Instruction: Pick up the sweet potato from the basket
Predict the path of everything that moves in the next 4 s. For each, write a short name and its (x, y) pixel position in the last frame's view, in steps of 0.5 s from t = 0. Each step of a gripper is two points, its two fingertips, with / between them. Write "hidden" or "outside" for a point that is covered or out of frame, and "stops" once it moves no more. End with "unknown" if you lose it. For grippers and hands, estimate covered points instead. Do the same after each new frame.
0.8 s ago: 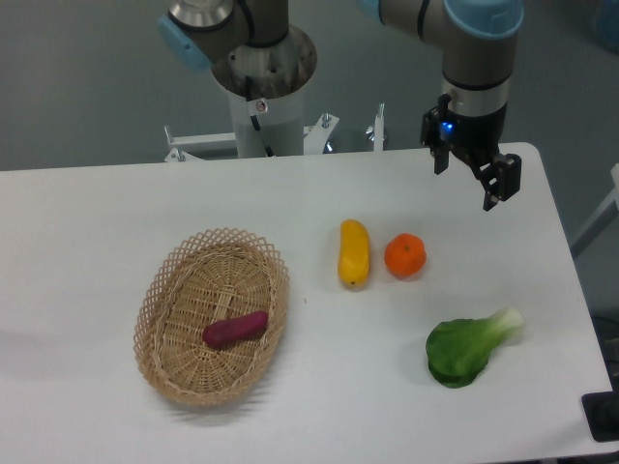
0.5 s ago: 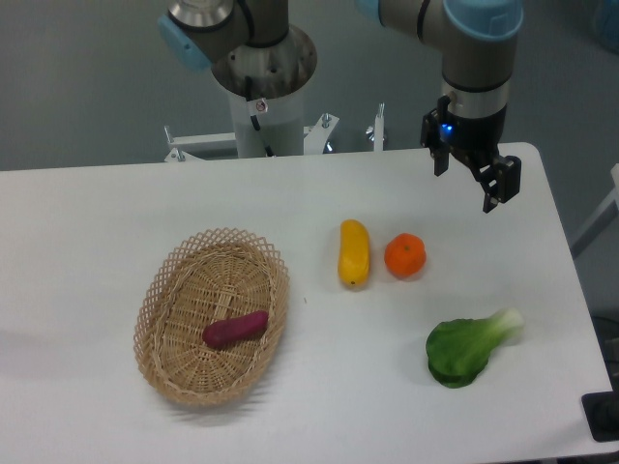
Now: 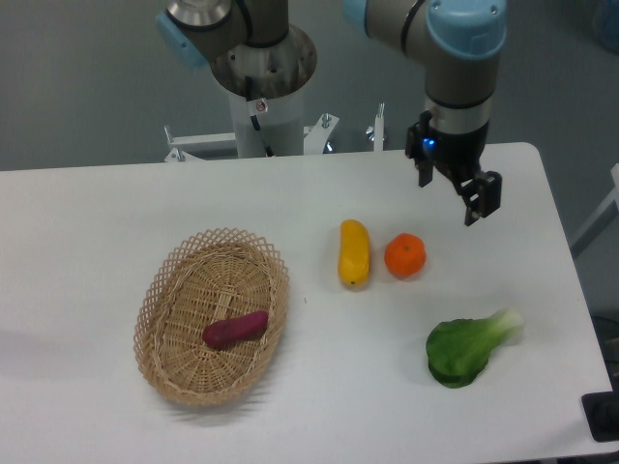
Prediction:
purple sweet potato: (235, 329) (235, 329) (235, 329) (235, 329) (235, 329) (235, 328) (240, 333) (309, 310) (396, 280)
gripper: (472, 220)/(430, 184) (401, 264)/(355, 231) (295, 315)/(252, 283) (243, 344)/(210, 306) (236, 354)/(206, 316) (229, 347)/(215, 329) (226, 346)/(216, 333) (275, 359)/(261, 346) (398, 309)/(381, 297)

